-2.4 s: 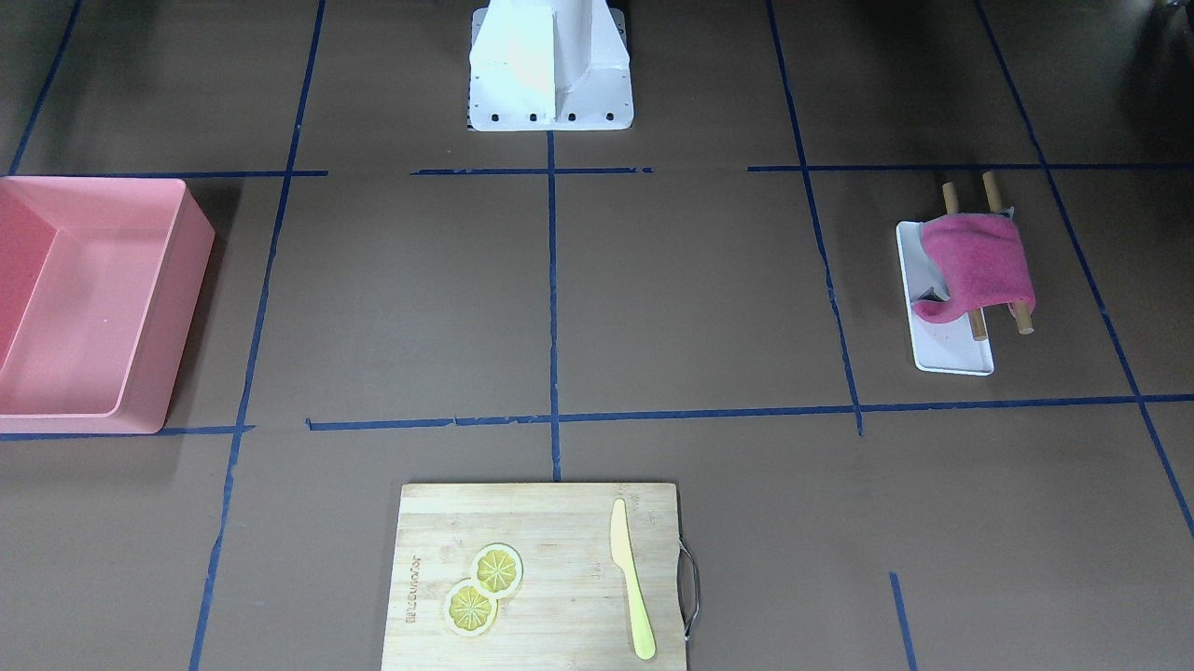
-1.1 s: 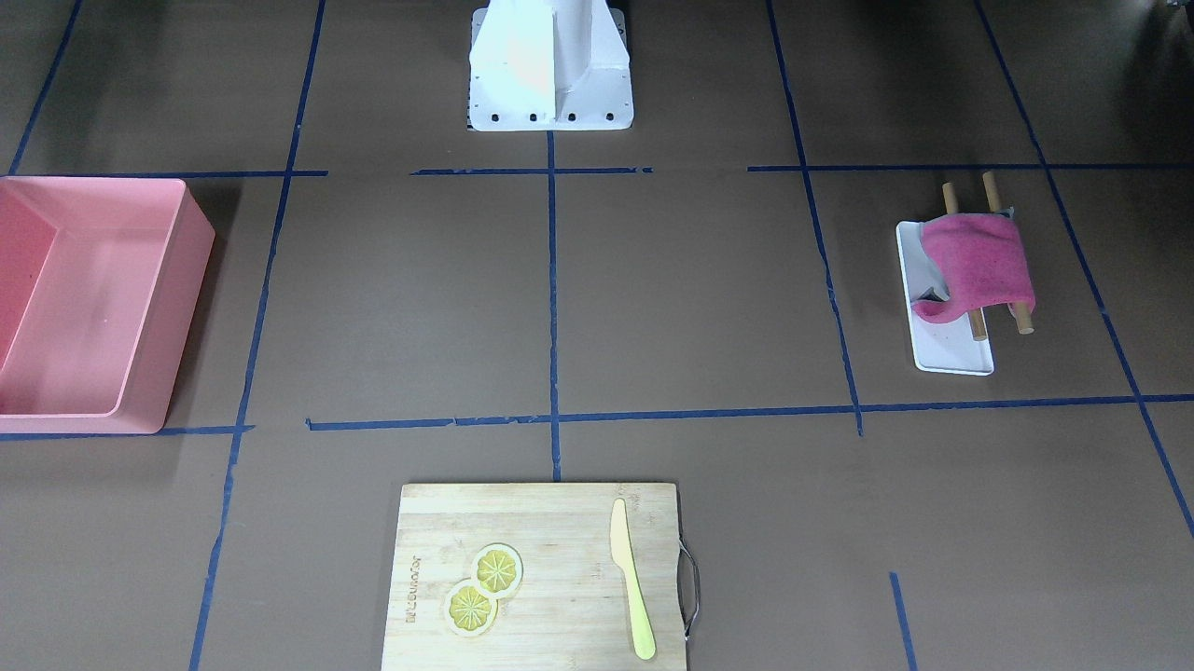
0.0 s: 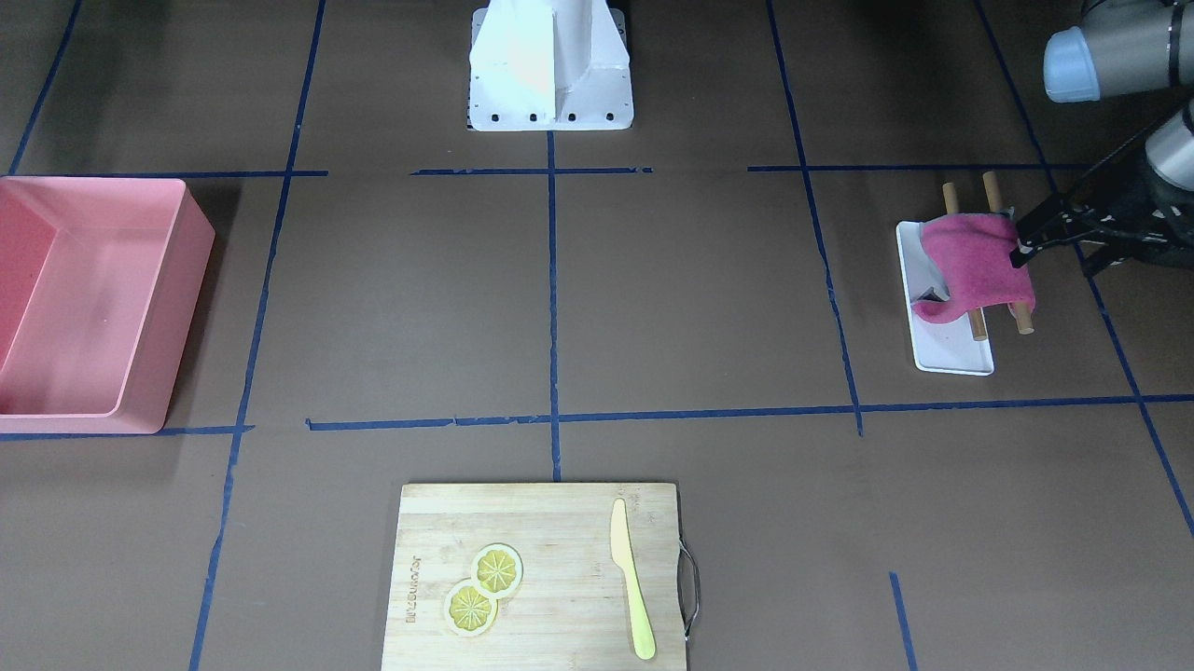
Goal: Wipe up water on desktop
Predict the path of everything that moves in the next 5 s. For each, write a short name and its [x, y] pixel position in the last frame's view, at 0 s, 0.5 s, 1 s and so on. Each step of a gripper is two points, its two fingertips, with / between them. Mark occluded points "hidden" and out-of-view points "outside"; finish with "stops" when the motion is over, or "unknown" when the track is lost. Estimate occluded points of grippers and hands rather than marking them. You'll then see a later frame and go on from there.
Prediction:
pink cloth: [976, 265] [976, 265] [977, 266] [976, 266] [970, 264] [963, 262] [889, 250] [782, 233] [682, 218] [624, 214] [584, 208]
robot's left gripper: [1087, 276]/[1019, 266] [1061, 274]/[994, 267] [1032, 277]/[1006, 274] [1022, 277]/[1019, 277] [1023, 269]/[1020, 269] [1009, 247]/[1006, 247] [966, 256]/[964, 257] [828, 241]/[827, 242] [713, 203]/[711, 204] [653, 180]/[652, 182] [619, 210]/[618, 212]
robot's right gripper: outside outside outside outside outside outside outside [95, 249]/[17, 299] [250, 242]/[190, 303] [417, 198]/[371, 265] [507, 151]/[469, 216]

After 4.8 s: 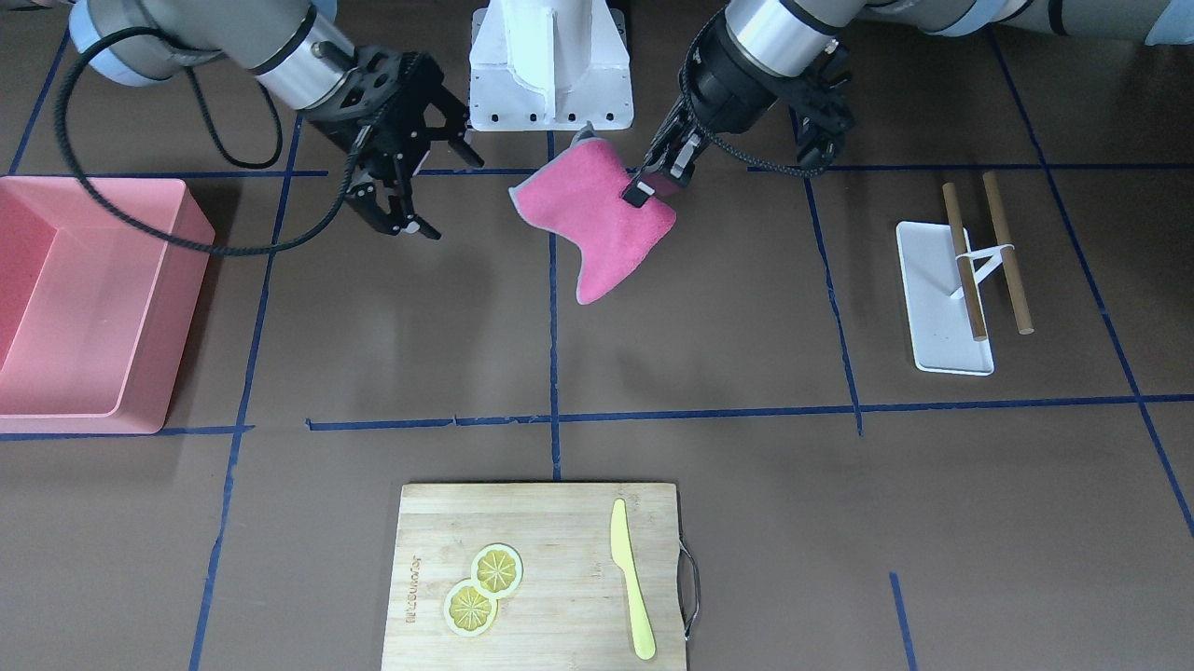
pink cloth: [593, 213] [573, 202] [553, 191] [552, 186] [554, 182] [546, 186] [512, 217] [469, 245] [418, 271] [383, 280] [369, 278]
robot's left gripper: [632, 198]/[631, 200] [604, 203]/[604, 205] [574, 177]/[573, 179] [570, 172]/[570, 174] [570, 171]/[569, 173] [570, 166]/[569, 169] [624, 156]/[594, 182] [719, 188]/[667, 196] [855, 243]/[789, 235] [1026, 261]/[952, 243] outside/[1117, 216]
robot's right gripper: [475, 171]/[434, 238] [530, 143]/[494, 206] [538, 142]/[502, 203] [534, 157]/[509, 200] [527, 173]/[527, 174] [527, 172]/[527, 173] [512, 187]/[512, 188] [458, 232]/[457, 233] [411, 249]/[410, 250] [373, 247]/[372, 247] [366, 246]/[365, 247]

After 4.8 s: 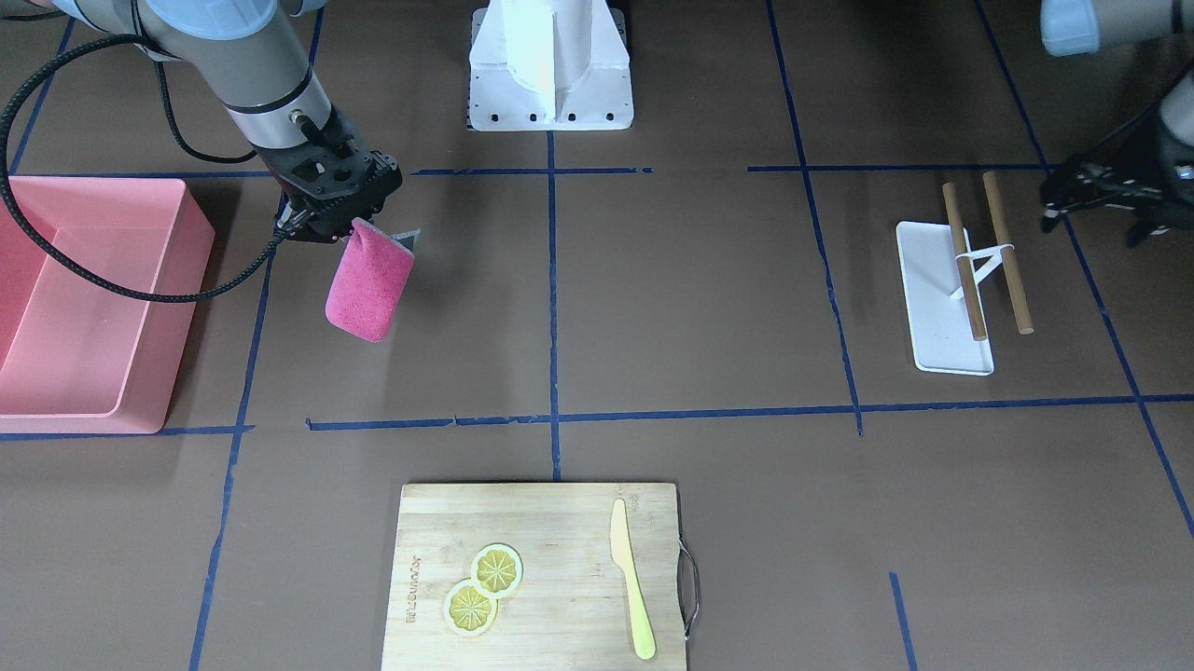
pink cloth: [369, 280] [369, 277] [399, 281] [449, 290] [508, 295] [547, 293] [468, 293] [390, 294] [328, 294] [363, 289] [398, 284]
robot's left gripper: [1124, 248]/[1046, 233] outside/[1171, 192] outside/[1192, 181] stops
robot's right gripper: [366, 246]/[366, 247] [366, 245]/[365, 246] [379, 240]/[378, 240] [421, 253]/[420, 253] [546, 270]/[545, 271] [568, 266]/[567, 266] [450, 278]/[449, 278] [307, 268]/[306, 269] [321, 270]/[320, 270] [482, 276]/[481, 276] [522, 271]/[522, 271]

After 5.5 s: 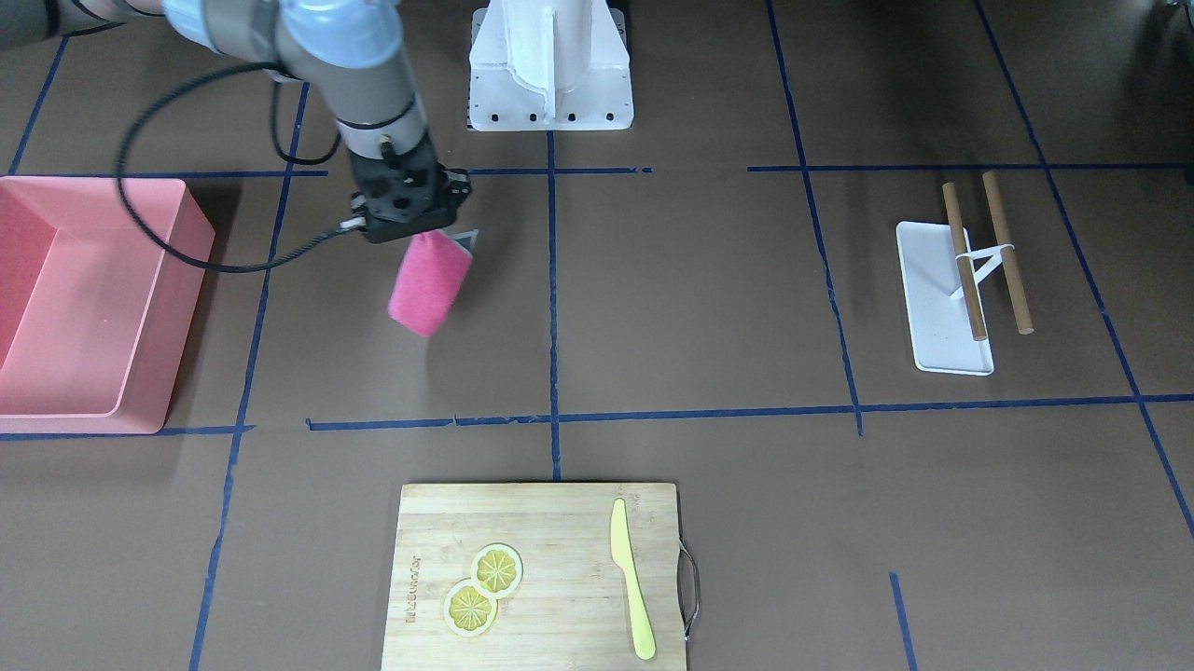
pink cloth: [431, 280] [276, 285] [159, 291] [125, 298] [91, 304] stops
robot's left gripper: outside outside/[1189, 188] outside/[1188, 189] outside/[1188, 188] outside/[1189, 188] outside/[1188, 189] outside/[1190, 190] outside outside stops
robot's right gripper: [436, 243]/[435, 243] [285, 256]/[283, 256] [104, 233]/[102, 233] outside outside outside outside outside outside stops

